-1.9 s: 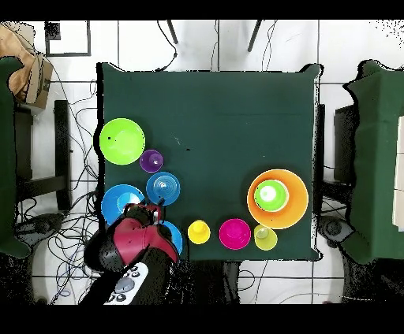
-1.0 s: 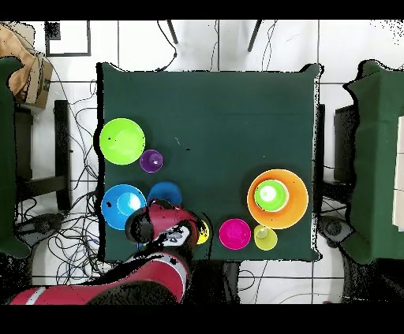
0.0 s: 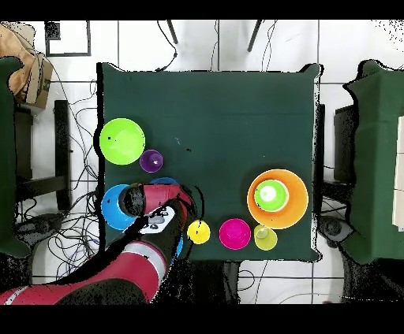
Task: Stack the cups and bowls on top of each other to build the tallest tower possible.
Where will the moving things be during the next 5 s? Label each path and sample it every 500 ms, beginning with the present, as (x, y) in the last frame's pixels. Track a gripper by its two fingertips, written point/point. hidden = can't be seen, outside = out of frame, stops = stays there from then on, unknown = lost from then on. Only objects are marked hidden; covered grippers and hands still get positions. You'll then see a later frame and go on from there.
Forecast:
gripper: (171, 192)/(181, 196) (172, 191)/(181, 195) (171, 198)/(181, 202) (173, 212)/(184, 217) (167, 217)/(178, 220) (158, 215)/(169, 218) (155, 207)/(166, 210) (155, 207)/(166, 210) (155, 206)/(166, 209) (165, 205)/(176, 210) (182, 211)/(194, 215)

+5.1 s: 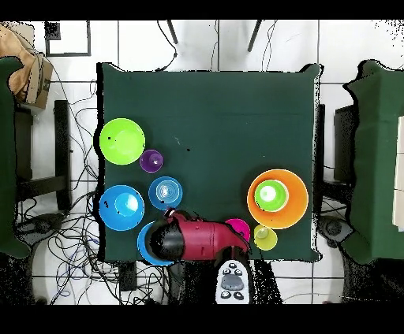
gripper: (183, 211)/(195, 216) (188, 219)/(200, 223) (190, 223)/(202, 225) (188, 227)/(200, 227) (182, 224)/(194, 224) (174, 223)/(187, 223) (172, 224)/(184, 223) (172, 227)/(184, 226) (176, 224)/(188, 223) (178, 225)/(191, 224) (180, 226)/(192, 226)

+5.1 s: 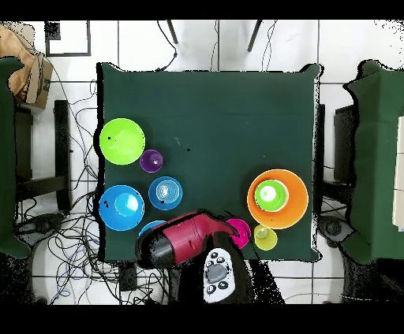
gripper: (181, 227)/(193, 226) (183, 226)/(195, 225) (187, 228)/(199, 227) (189, 228)/(201, 227) (189, 226)/(201, 225) (190, 226)/(201, 225) (194, 213)/(206, 213) (194, 204)/(206, 204) (184, 202)/(197, 203) (172, 208)/(185, 207) (161, 206)/(174, 205)

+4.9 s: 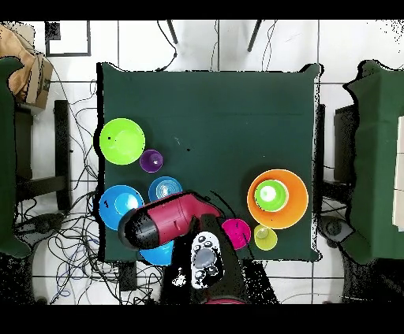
gripper: (165, 209)/(178, 208) (157, 203)/(169, 202) (165, 208)/(176, 206) (184, 215)/(195, 213) (188, 215)/(199, 214) (186, 204)/(198, 204) (178, 194)/(190, 196) (168, 196)/(181, 197) (152, 197)/(164, 201) (123, 199)/(134, 206) (114, 199)/(122, 208)

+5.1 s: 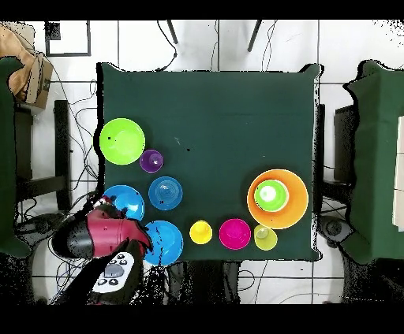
gripper: (115, 198)/(124, 207) (128, 203)/(136, 211) (129, 208)/(138, 216) (123, 207)/(132, 215) (119, 203)/(128, 212) (116, 208)/(125, 216) (115, 216)/(124, 224) (117, 220)/(127, 228) (121, 223)/(130, 231) (126, 221)/(135, 229) (130, 223)/(139, 231)

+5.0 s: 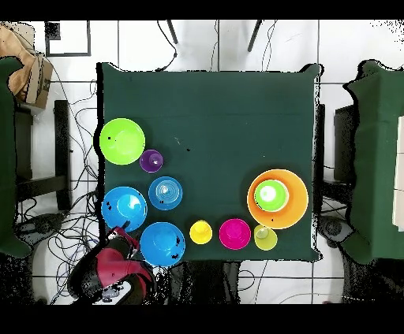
large blue bowl: (124, 209) (124, 209) (124, 209) (124, 215) (131, 226) (129, 226) (126, 225) (119, 226) (112, 226) stops
gripper: (130, 223)/(138, 230) (130, 226)/(139, 233) (129, 227)/(138, 234) (132, 228)/(141, 235) (139, 227)/(146, 235) (140, 224)/(148, 232) (140, 223)/(148, 232) (133, 223)/(140, 231) (130, 227)/(131, 228) (130, 223)/(130, 223) (131, 222)/(131, 222)

